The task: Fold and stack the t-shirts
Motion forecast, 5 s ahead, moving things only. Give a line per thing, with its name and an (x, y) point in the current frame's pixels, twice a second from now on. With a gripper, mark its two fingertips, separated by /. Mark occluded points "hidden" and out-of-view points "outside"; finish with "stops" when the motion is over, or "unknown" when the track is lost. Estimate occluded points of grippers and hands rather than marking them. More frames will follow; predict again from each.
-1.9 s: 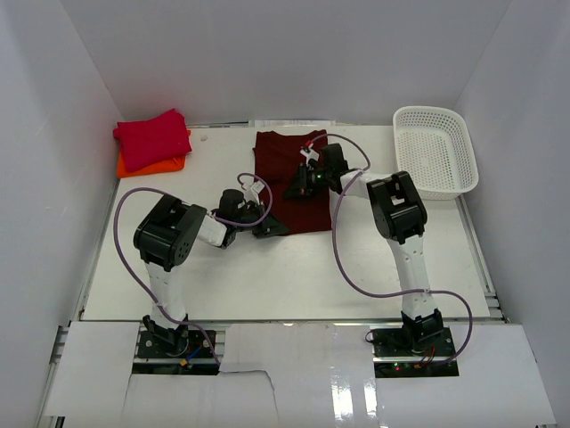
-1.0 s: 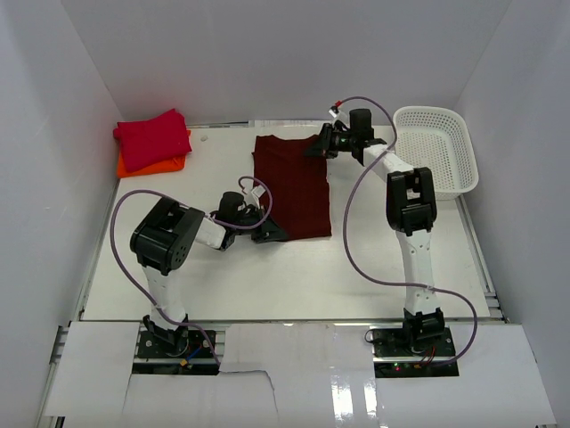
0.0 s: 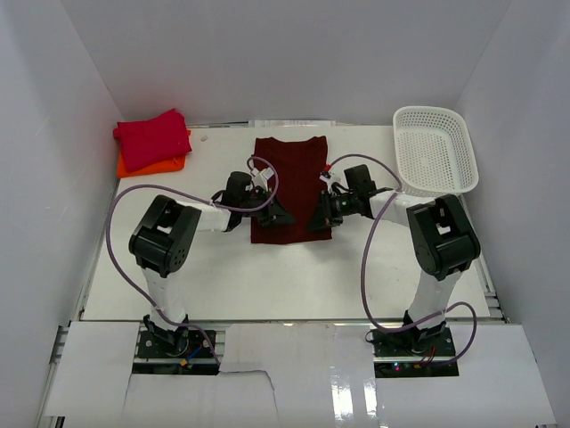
robot's left gripper: (295, 221)/(295, 221) (293, 229)/(293, 229) (292, 229)/(292, 229) (275, 204)/(277, 204) (238, 227)/(253, 220) (239, 230)/(253, 222) (239, 229)/(253, 222) (239, 232)/(253, 225) (241, 247)/(253, 239) (245, 244)/(256, 235) (247, 242)/(257, 232)
robot's right gripper: (307, 228)/(307, 228) (304, 238)/(304, 238) (307, 232)/(307, 232) (313, 215)/(326, 215) (330, 231)/(346, 234) (324, 235)/(338, 239) (324, 234)/(331, 236) (328, 237)/(329, 237) stops

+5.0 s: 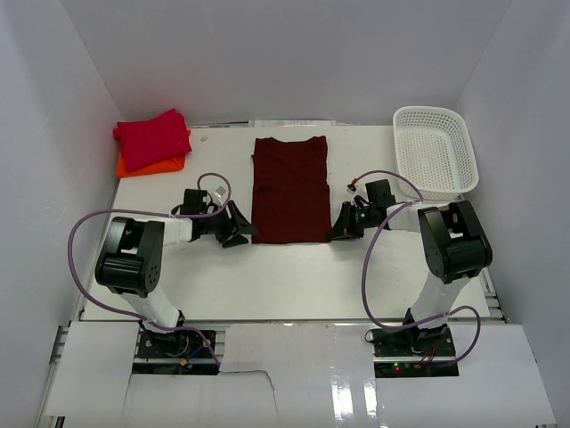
dark red t-shirt: (291, 191) (292, 192) (294, 197) (297, 208) (298, 227) (299, 240) (298, 231) (297, 221) (295, 214) (295, 211) (296, 202)
robot's left gripper: (247, 242)/(258, 232) (253, 240)/(260, 234) (258, 240)/(258, 239) (261, 266)/(261, 265) (262, 295)/(262, 295) (264, 287)/(265, 287) (265, 267)/(266, 267) (261, 228)/(261, 228) (259, 213)/(259, 213) (262, 203)/(262, 203) (264, 194)/(264, 193)
robot's right gripper: (329, 238)/(329, 238) (329, 238)/(330, 238) (331, 240)/(332, 240) (335, 262)/(336, 263) (345, 283)/(345, 283) (346, 283)/(347, 283) (343, 261)/(343, 261) (336, 232)/(337, 232) (334, 220)/(335, 220) (333, 211)/(334, 211) (334, 197)/(334, 197)

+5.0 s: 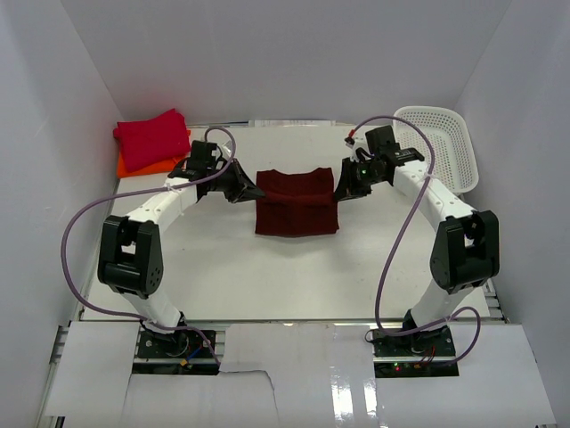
dark red t-shirt: (297, 202) (295, 195) (294, 188) (294, 182) (294, 175) (293, 168) (293, 173) (295, 207) (298, 240) (297, 248) (297, 242)
robot's left gripper: (263, 195)/(264, 195) (264, 182)/(264, 182) (256, 180)/(256, 180) (258, 169)/(258, 169) (260, 166)/(260, 166) (260, 167)/(260, 167) (260, 173)/(261, 172) (271, 211)/(271, 211) (258, 246)/(258, 245) (256, 244)/(256, 243) (257, 223)/(257, 223)
robot's right gripper: (334, 199)/(335, 199) (330, 184)/(331, 184) (328, 174)/(329, 174) (326, 166)/(327, 166) (328, 158)/(328, 158) (320, 154)/(321, 154) (320, 169)/(321, 169) (323, 208)/(324, 208) (334, 249)/(335, 249) (334, 249)/(334, 249) (337, 237)/(337, 237)

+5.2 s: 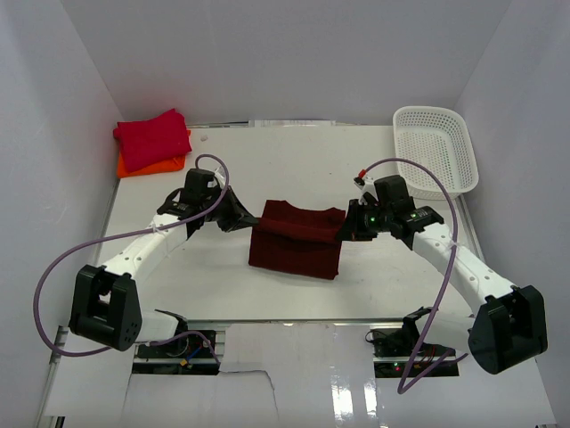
dark red t-shirt: (297, 241) (297, 232) (298, 228) (302, 217) (304, 213) stops
robot's left gripper: (257, 222)/(257, 222) (258, 208)/(258, 208) (263, 197)/(263, 197) (268, 183)/(269, 182) (272, 184)/(273, 184) (272, 178)/(279, 172) (263, 155)/(271, 150) (279, 189)/(279, 189) (294, 198)/(294, 198) (303, 216)/(303, 216) (302, 222)/(302, 222)
robot's right gripper: (337, 236)/(338, 236) (337, 226)/(338, 226) (337, 215)/(337, 215) (345, 200)/(346, 200) (343, 198)/(344, 198) (339, 185)/(351, 186) (336, 174)/(349, 176) (315, 191)/(315, 191) (303, 195)/(303, 195) (300, 197)/(301, 197) (298, 193)/(299, 193)

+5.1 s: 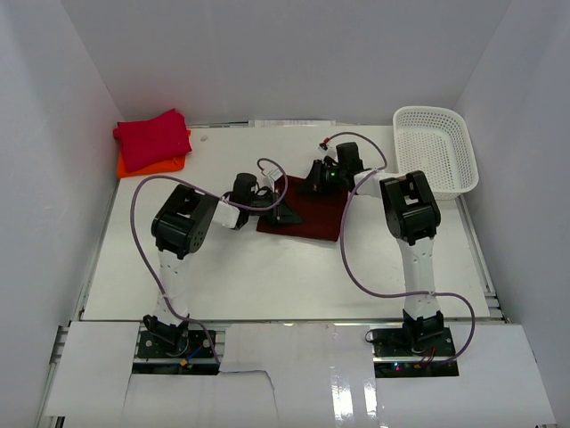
robot's left gripper: (301, 223)/(301, 223) (301, 226)/(301, 226) (303, 231)/(303, 231) (305, 221)/(305, 221) (303, 196)/(303, 196) (298, 195)/(298, 195) (286, 190)/(286, 190) (266, 170)/(266, 170) (277, 177)/(277, 177) (280, 185)/(280, 185) (280, 193)/(280, 193)
robot's right gripper: (298, 190)/(298, 190) (311, 162)/(311, 162) (315, 178)/(316, 178) (320, 221)/(321, 221) (314, 229)/(314, 229) (313, 241)/(313, 242) (315, 241)/(315, 241) (317, 241)/(318, 241) (310, 196)/(310, 196) (314, 185)/(315, 185) (325, 190)/(325, 190)

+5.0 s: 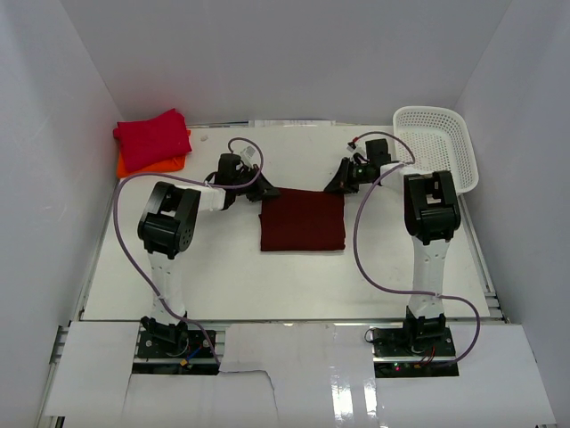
robot's left gripper: (280, 193)/(280, 193) (280, 193)/(280, 193) (279, 193)/(279, 193) (274, 195)/(274, 195) (270, 160)/(278, 156) (248, 204)/(263, 196) (257, 212)/(272, 206) (264, 203)/(279, 198) (269, 194)/(283, 191) (271, 195)/(279, 193) (276, 194)/(277, 194)
robot's right gripper: (325, 190)/(326, 190) (326, 182)/(326, 182) (328, 193)/(328, 193) (337, 193)/(337, 193) (341, 159)/(350, 162) (341, 184)/(355, 187) (341, 203)/(356, 205) stops

